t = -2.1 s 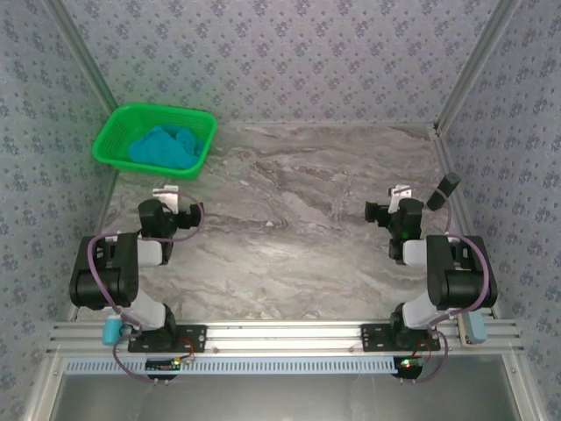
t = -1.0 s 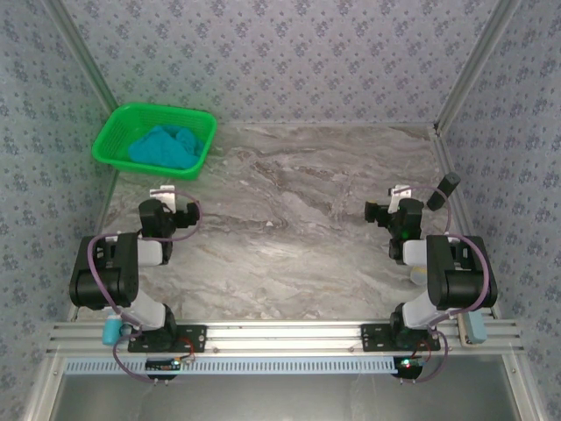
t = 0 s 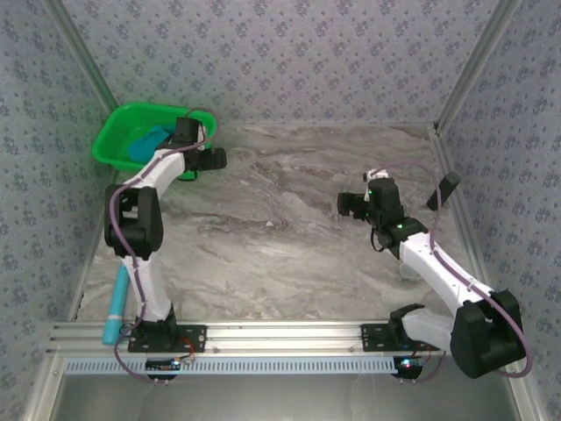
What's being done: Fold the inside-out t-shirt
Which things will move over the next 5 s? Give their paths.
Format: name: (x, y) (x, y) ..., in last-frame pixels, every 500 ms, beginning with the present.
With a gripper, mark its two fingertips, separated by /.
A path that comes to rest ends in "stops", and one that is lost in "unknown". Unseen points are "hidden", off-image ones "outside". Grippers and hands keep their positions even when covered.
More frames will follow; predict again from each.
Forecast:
teal t-shirt: (166, 147) (169, 149) (172, 153) (219, 131) (291, 160) (332, 240) (333, 240) (334, 240) (342, 238) (346, 236) (341, 218)
pink toy microphone: (417, 256) (415, 254) (415, 254) (415, 254) (415, 254) (415, 254) (415, 254) (415, 254) (417, 255) (421, 257) (428, 261)
robot's left gripper: (194, 164)/(220, 161) (186, 153)/(215, 149) (162, 143)/(187, 134) (178, 117)/(180, 116) (211, 146)/(243, 149) (258, 218)/(282, 222) (313, 236)/(334, 248) (328, 234)/(328, 234) (343, 239)/(354, 247) (309, 216)/(309, 216) (292, 202)/(292, 202)
robot's right gripper: (345, 196)/(376, 197) (343, 191)/(374, 191) (333, 187)/(364, 185) (335, 175)/(366, 172) (347, 185)/(380, 185) (347, 232)/(376, 232) (357, 228)/(368, 231) (351, 228)/(368, 232) (363, 226)/(364, 226) (369, 220)/(373, 221) (371, 205)/(372, 205)

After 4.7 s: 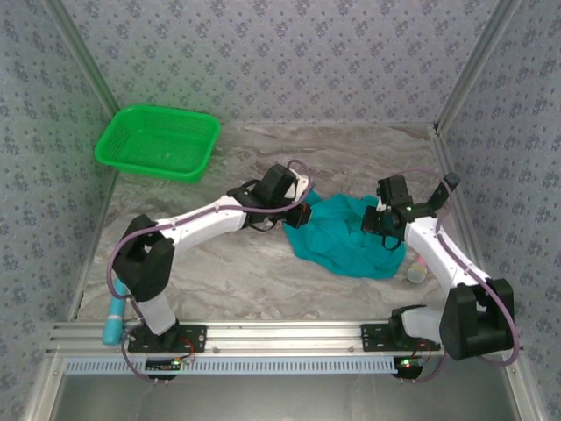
teal t-shirt: (345, 235) (335, 206) (297, 171) (295, 203) (295, 203) (294, 205) (294, 205) (282, 209) (268, 215) (269, 214) (280, 171)
pink toy microphone: (423, 258) (431, 263) (436, 264) (439, 264) hidden (436, 264) (433, 263) (429, 261) (426, 260) stops
robot's left gripper: (308, 215)/(309, 215) (276, 153)/(277, 153) (214, 100)/(215, 101) (216, 248)/(231, 251) (232, 215)/(255, 213) (227, 194)/(248, 188) (239, 179)/(246, 177) (221, 182)/(221, 182) (215, 182)/(215, 182) (212, 185)/(212, 185) (217, 128)/(218, 128)
robot's right gripper: (370, 224)/(371, 224) (378, 151)/(379, 151) (401, 100)/(401, 100) (350, 243)/(366, 243) (326, 208)/(343, 209) (312, 262)/(313, 261) (313, 256)/(329, 255) (330, 238)/(343, 237) (251, 285)/(265, 281) (262, 274)/(262, 273) (366, 172)/(366, 173)

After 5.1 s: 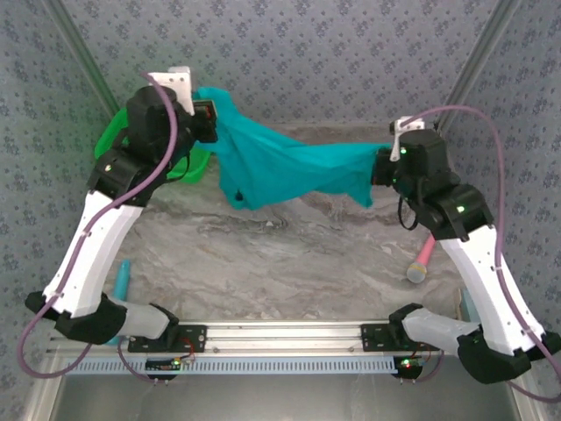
teal t-shirt: (282, 160) (289, 149) (310, 151) (312, 186) (307, 196) (307, 195) (307, 196) (304, 188) (308, 160) (320, 149) (300, 212)
robot's left gripper: (208, 105)/(209, 105) (231, 45)/(231, 45) (241, 89)/(241, 89) (232, 221)/(233, 221) (230, 209)/(230, 209) (229, 209)/(230, 209) (230, 201)/(230, 200) (228, 202)/(229, 202) (237, 125)/(238, 125) (239, 116)/(240, 116) (236, 100)/(237, 100)
robot's right gripper: (384, 154)/(384, 154) (390, 111)/(390, 111) (379, 146)/(379, 146) (355, 246)/(370, 248) (357, 253)/(369, 259) (363, 245)/(367, 246) (358, 251)/(371, 256) (366, 246)/(367, 247) (403, 150)/(404, 150) (421, 140)/(421, 140) (393, 144)/(393, 144)

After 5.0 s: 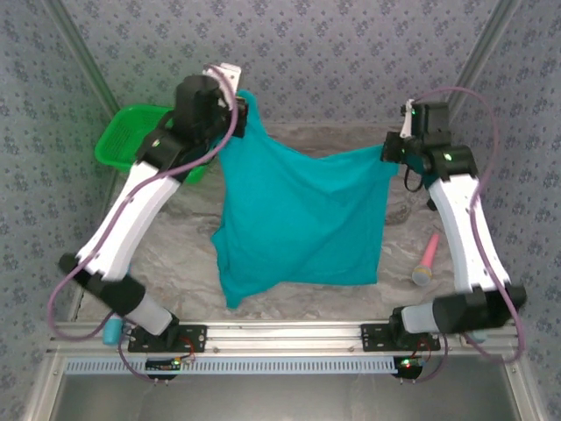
teal t-shirt: (300, 212) (298, 120) (299, 150) (300, 179) (296, 197) (291, 213) (290, 222) (295, 221) stops
robot's left gripper: (236, 100)/(237, 100) (243, 69)/(243, 69) (229, 194)/(235, 195) (208, 239)/(224, 236) (221, 230)/(233, 227) (200, 234)/(211, 229) (218, 221)/(229, 217) (238, 200)/(247, 197) (258, 172)/(274, 169) (238, 196)/(258, 194) (214, 238)/(234, 237)
robot's right gripper: (392, 144)/(393, 144) (389, 102)/(390, 102) (367, 209)/(377, 211) (353, 242)/(366, 244) (343, 218)/(349, 219) (297, 275)/(303, 274) (315, 197)/(325, 200) (340, 225)/(346, 228) (328, 253)/(339, 254) (275, 286)/(277, 271) (269, 283)/(269, 283)

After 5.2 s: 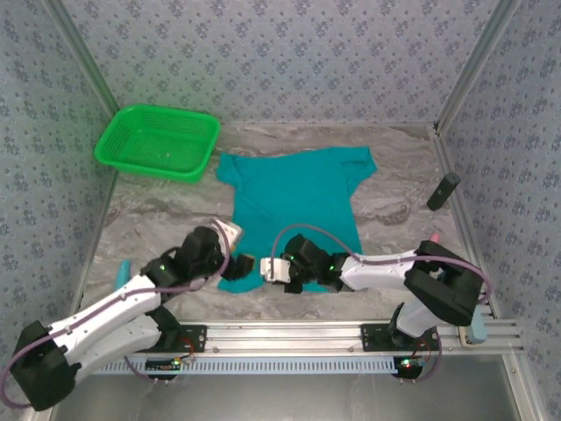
teal t-shirt: (295, 218) (297, 215) (298, 214) (297, 215) (295, 217) (292, 219) (296, 217) (298, 217) (301, 218) (304, 219) (308, 220)
robot's left gripper: (234, 248)/(252, 257) (257, 262)/(267, 284) (271, 255)/(272, 258) (262, 230)/(262, 231) (265, 223)/(265, 223) (267, 234)/(268, 234) (291, 225)/(291, 226) (281, 218)/(282, 219) (267, 210)/(267, 210) (253, 204)/(253, 204) (246, 218)/(250, 219)
robot's right gripper: (271, 277)/(271, 277) (276, 263)/(276, 263) (277, 255)/(277, 254) (273, 275)/(274, 263) (261, 275)/(263, 266) (316, 231)/(317, 230) (326, 221)/(334, 218) (281, 242)/(294, 236) (271, 235)/(283, 229) (294, 245)/(296, 244) (315, 231)/(322, 228)

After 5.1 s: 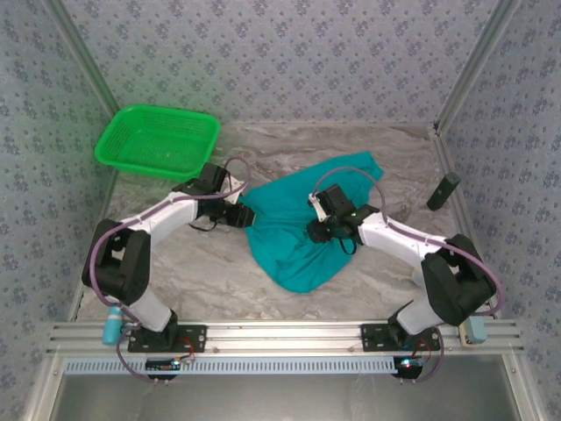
teal t-shirt: (309, 220) (309, 221) (310, 224) (311, 227) (309, 227) (295, 230) (289, 234) (290, 236) (291, 233) (295, 232) (302, 239)
robot's left gripper: (245, 220)/(253, 221) (282, 214)/(290, 224) (296, 216)/(297, 217) (275, 192)/(282, 197) (311, 217)/(311, 217) (250, 205)/(250, 205) (242, 228)/(251, 229) (265, 226)/(275, 230) (275, 221)/(275, 221) (256, 198)/(256, 198) (263, 215)/(271, 218)
robot's right gripper: (312, 232)/(323, 227) (310, 246)/(321, 244) (313, 240)/(314, 240) (324, 223)/(325, 223) (324, 221)/(324, 221) (323, 231)/(323, 230) (322, 275)/(324, 269) (295, 252)/(299, 240) (307, 241)/(308, 241) (339, 205)/(341, 204) (320, 216)/(333, 207)

